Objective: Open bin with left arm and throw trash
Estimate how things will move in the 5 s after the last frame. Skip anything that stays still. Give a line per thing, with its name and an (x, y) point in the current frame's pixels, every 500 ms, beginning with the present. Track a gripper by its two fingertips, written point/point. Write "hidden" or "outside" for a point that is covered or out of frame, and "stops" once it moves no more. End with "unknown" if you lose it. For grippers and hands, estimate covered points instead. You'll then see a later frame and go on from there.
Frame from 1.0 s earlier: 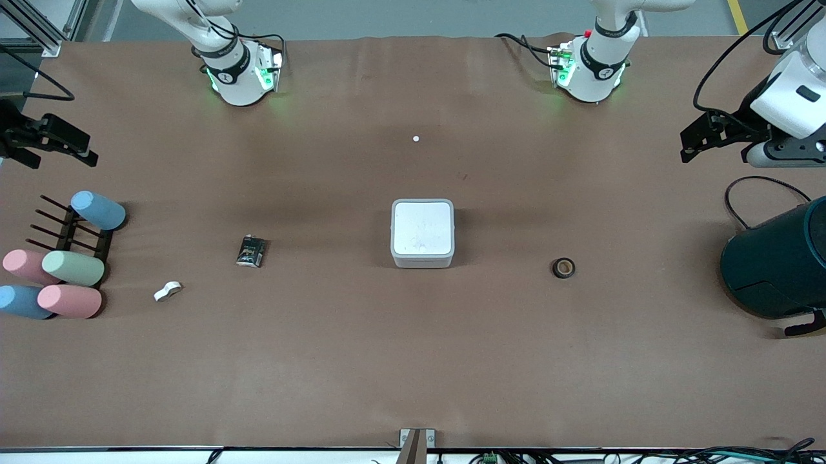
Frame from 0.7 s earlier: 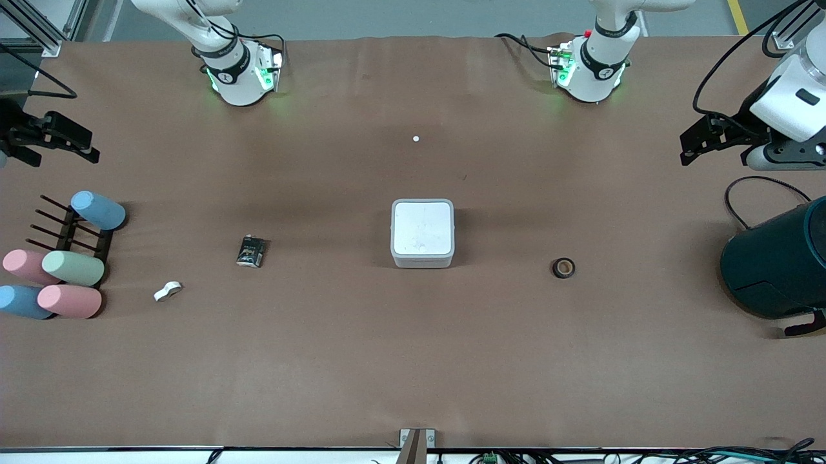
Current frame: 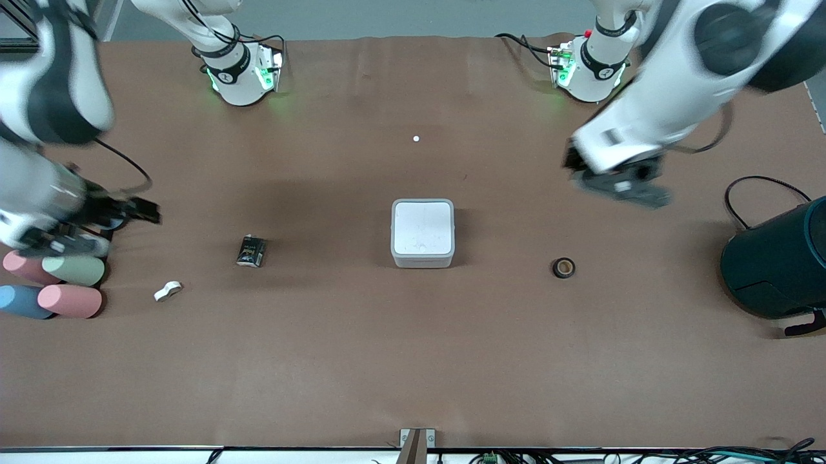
small black packet: (252, 251) (252, 251) (252, 251) (269, 254) (287, 257) (305, 260) (348, 252) (395, 241) (417, 240) stops
robot's left gripper: (572, 177)/(607, 186) (452, 223)/(453, 223) (420, 243)/(421, 243) (416, 246)/(416, 247) (425, 244)/(426, 244) (496, 257)/(499, 258) (542, 270)/(560, 281) (539, 269)/(565, 285) (549, 263)/(575, 278) (553, 259)/(578, 273) (546, 260)/(563, 271)
robot's right gripper: (112, 222)/(156, 219) (192, 246)/(226, 245) (220, 256)/(251, 257) (238, 250)/(266, 252) (241, 251)/(253, 255) (287, 260)/(295, 270) (395, 227)/(398, 240) (422, 222)/(423, 238) (405, 220)/(408, 255) (274, 255)/(286, 291) (158, 267)/(179, 295)

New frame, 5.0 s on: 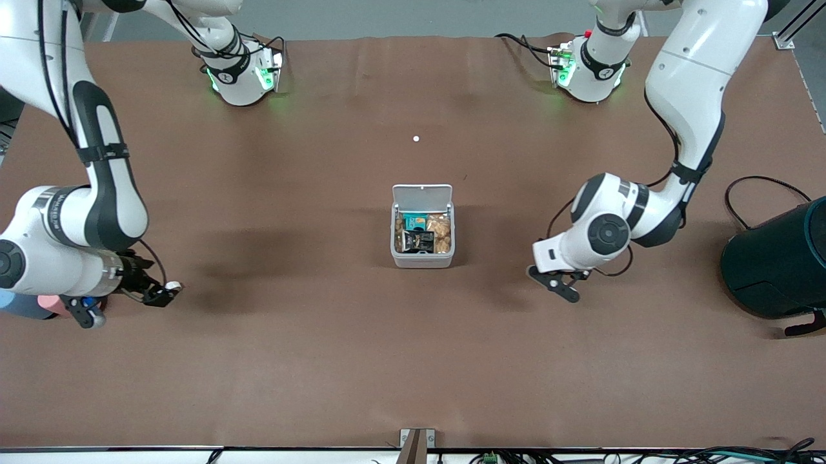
white crumpled scrap: (168, 290) (168, 290) (169, 285) (170, 280) (237, 265) (345, 241) hidden hidden hidden (427, 217) (427, 217)
robot's left gripper: (543, 260)/(560, 271) (482, 239)/(501, 248) (448, 229)/(468, 236) (438, 225)/(457, 232) (432, 224)/(457, 233) (434, 231)/(469, 242) (487, 257)/(529, 263) (566, 261)/(613, 260) (658, 218)/(713, 216) (692, 175)/(749, 173) (679, 164)/(736, 164)
robot's right gripper: (153, 267)/(174, 294) (149, 277)/(169, 301) (154, 284)/(167, 300) (167, 282)/(171, 288) (231, 266)/(234, 274) (354, 236)/(356, 244) (412, 225)/(413, 233) (425, 202)/(432, 223) (404, 209)/(412, 245) (325, 231)/(329, 273) (144, 188)/(170, 225)

